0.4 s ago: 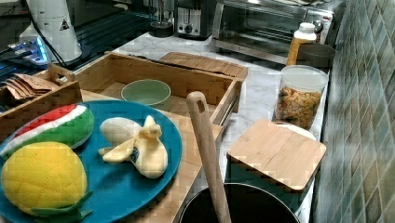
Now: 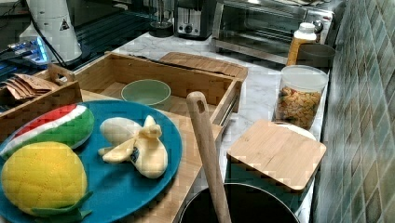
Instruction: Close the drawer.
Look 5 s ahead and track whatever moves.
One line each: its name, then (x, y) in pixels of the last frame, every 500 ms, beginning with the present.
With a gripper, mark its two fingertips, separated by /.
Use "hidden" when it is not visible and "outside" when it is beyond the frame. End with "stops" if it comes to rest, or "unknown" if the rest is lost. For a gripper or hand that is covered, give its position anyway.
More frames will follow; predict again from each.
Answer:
wooden drawer: (158, 91) (158, 91) (158, 91) (158, 91) (158, 91) (158, 91) (158, 91) (158, 91) (157, 92) (155, 94) (140, 107)
black robot gripper: outside outside (189, 41)/(192, 39) (189, 44)/(191, 43) (188, 49)/(191, 48) (187, 54)/(190, 53) (177, 69)/(179, 68) (180, 73)/(183, 71) (180, 74)/(182, 73) (179, 76)/(181, 74) (167, 87)/(170, 86)

